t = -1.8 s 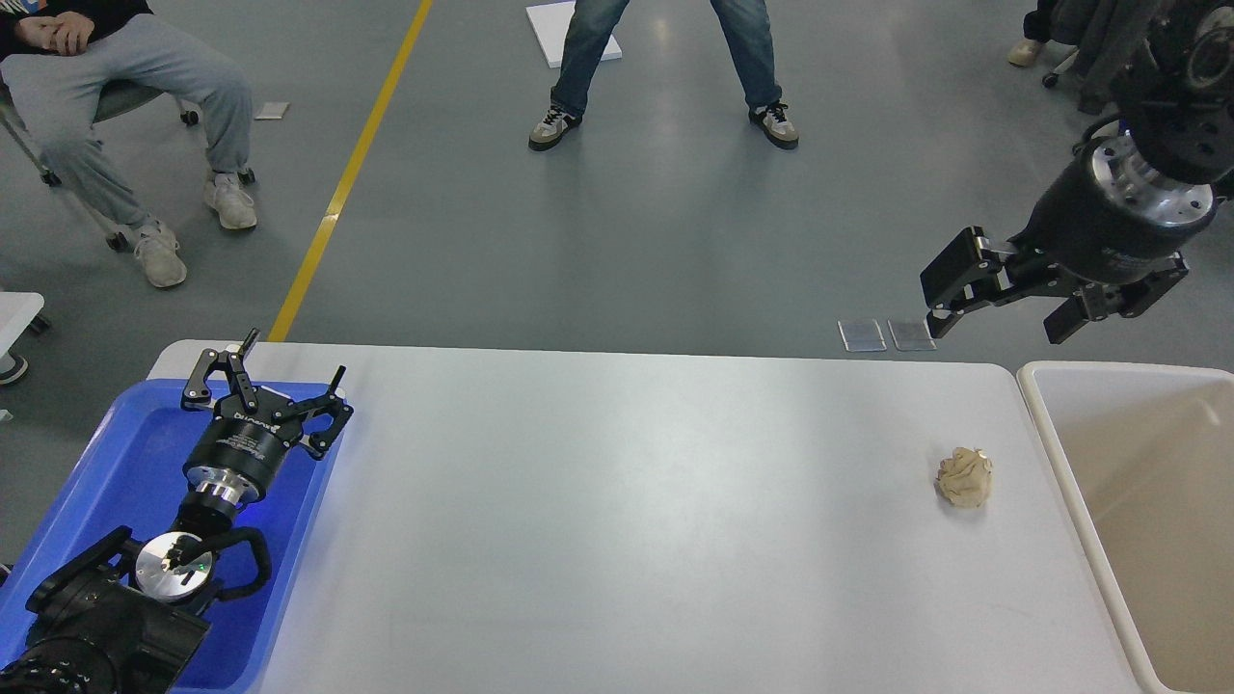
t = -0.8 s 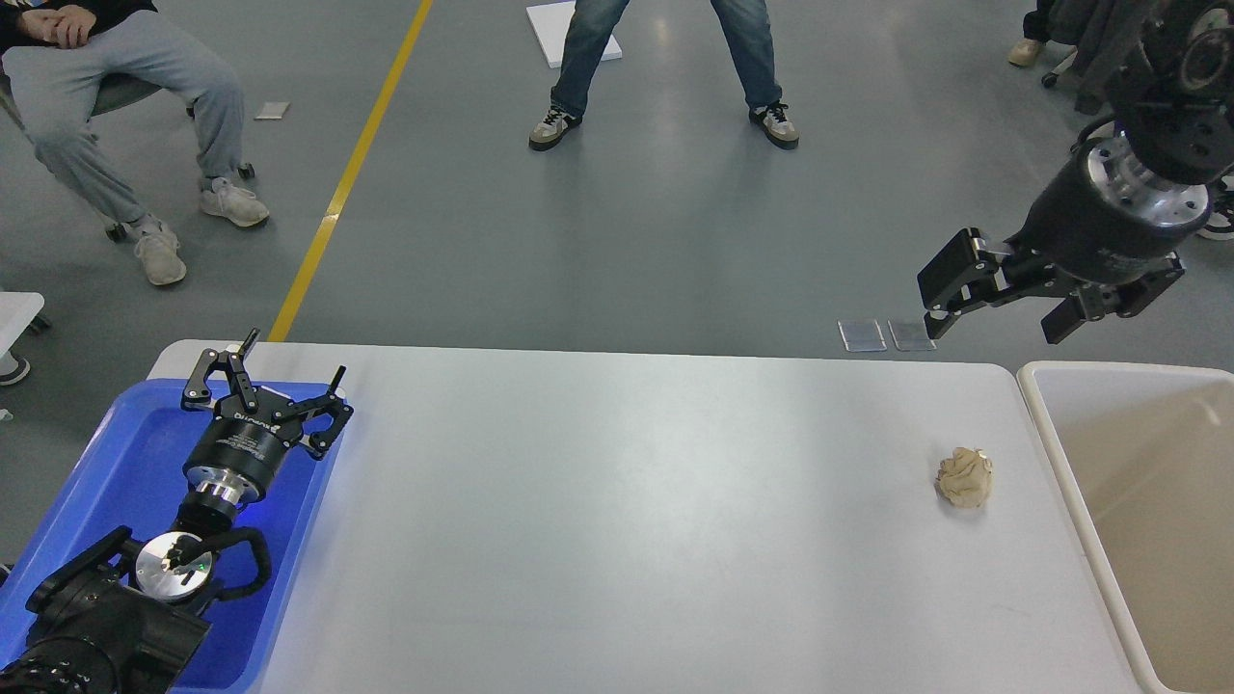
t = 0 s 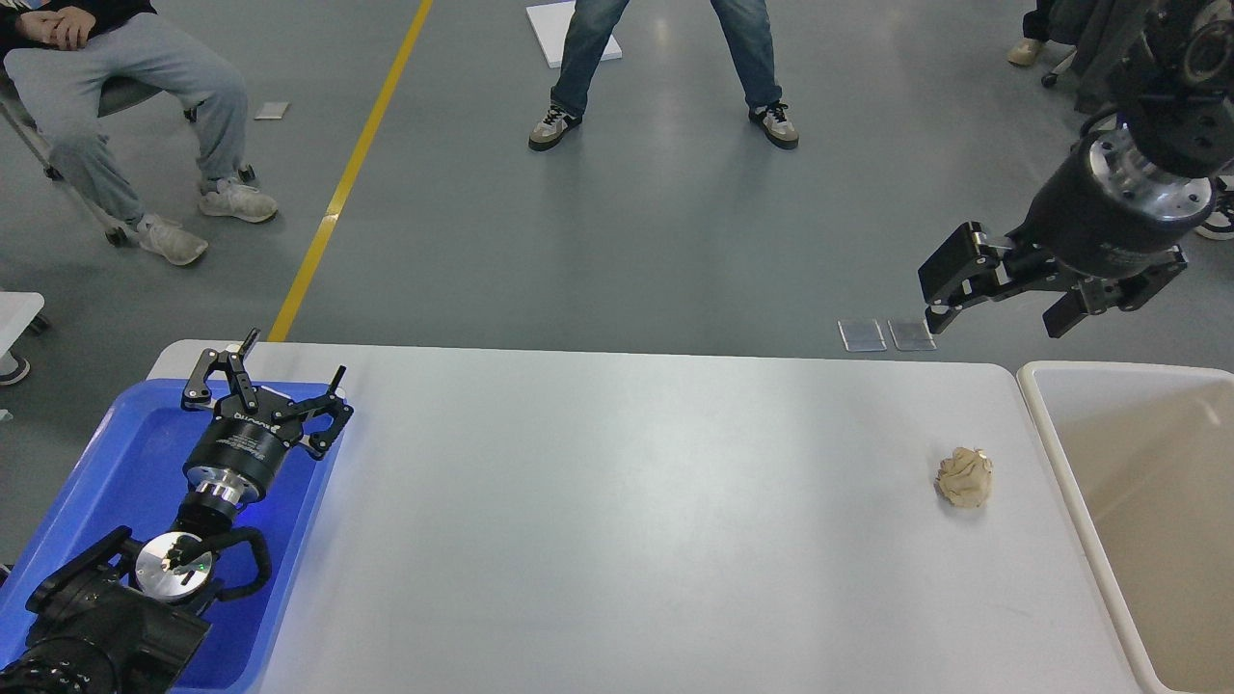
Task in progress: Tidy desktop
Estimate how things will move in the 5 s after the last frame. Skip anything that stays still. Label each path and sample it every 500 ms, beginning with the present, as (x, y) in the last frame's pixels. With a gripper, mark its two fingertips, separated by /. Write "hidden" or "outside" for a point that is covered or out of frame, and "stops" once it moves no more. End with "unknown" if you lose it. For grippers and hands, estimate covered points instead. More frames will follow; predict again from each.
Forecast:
robot's right gripper: (915, 303)/(1018, 311) (916, 299)/(1020, 307) (919, 292)/(1022, 299) (920, 297)/(1023, 303) (911, 308)/(1007, 316) (933, 345)/(1021, 357) (948, 374)/(1031, 387) (938, 404)/(1018, 422) (941, 395)/(1018, 416) (953, 410)/(1029, 432) (940, 423)/(1012, 449)

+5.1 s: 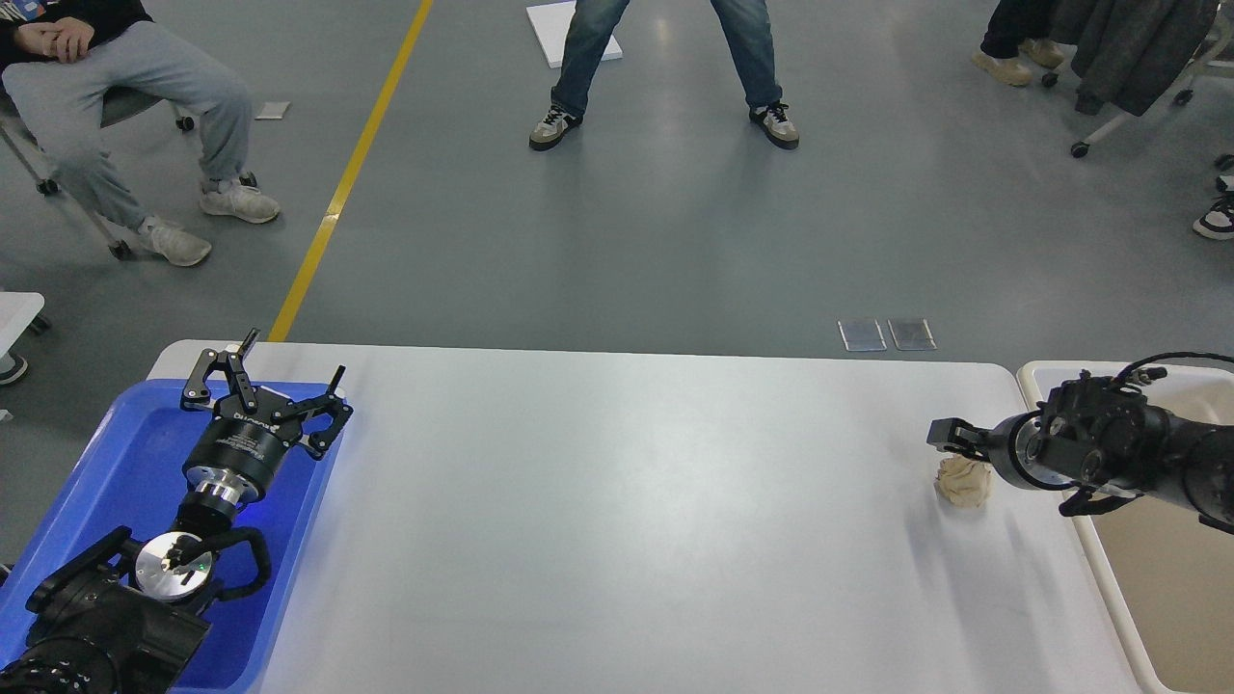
crumpled brown paper ball: (964, 478) (964, 478) (964, 478) (963, 477) (958, 475) (960, 445) (987, 376) (1037, 294) (1050, 242) (1071, 238) (1125, 321)
robot's right gripper: (940, 425)/(1012, 451) (931, 427)/(1000, 455) (933, 437)/(994, 462) (959, 456)/(959, 456) (955, 466)/(955, 466) (956, 423)/(956, 423) (980, 346)/(980, 346) (1033, 256)/(1033, 256) (1038, 216)/(1038, 216) (1066, 192)/(1066, 192) (1127, 302)/(1127, 302)

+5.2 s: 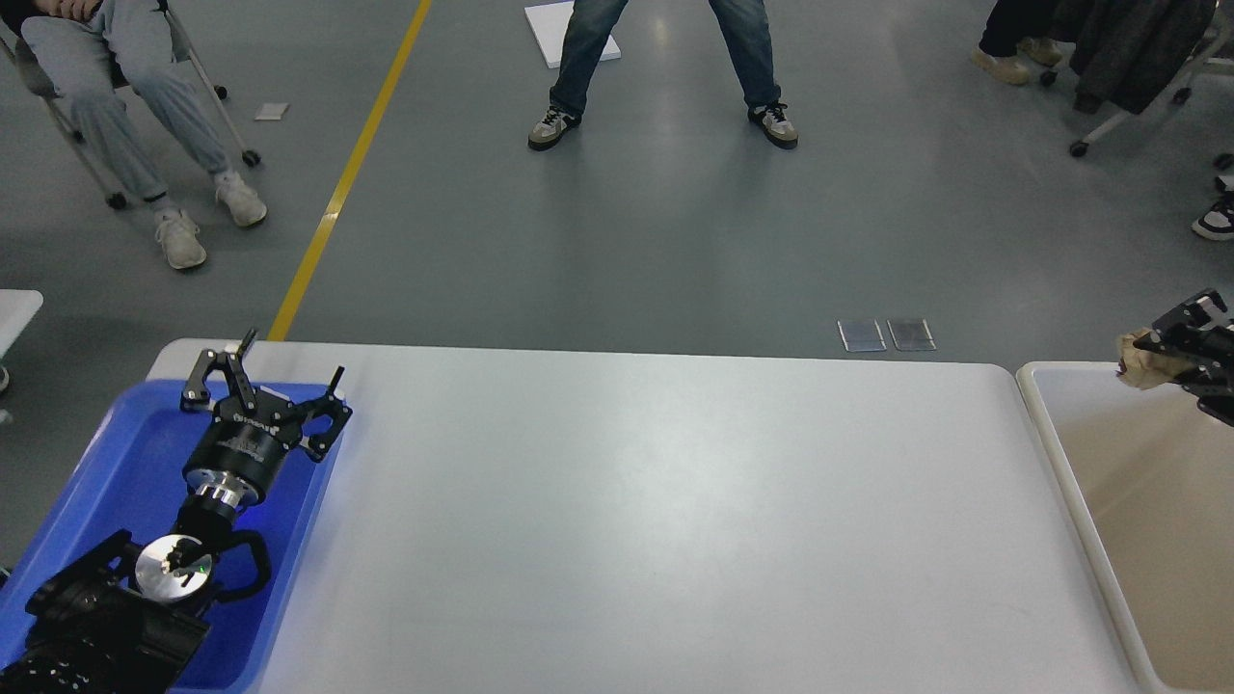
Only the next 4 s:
crumpled brown paper ball: (1147, 359) (1160, 411) (1177, 462) (1192, 494) (1208, 519) (1230, 546) hidden hidden hidden
robot's right gripper: (1154, 333)/(1154, 333) (1178, 406)/(1178, 406) (1198, 453)/(1198, 453) (1224, 493)/(1224, 493) outside outside outside (1163, 321)/(1141, 396) (1092, 214)/(1036, 280)

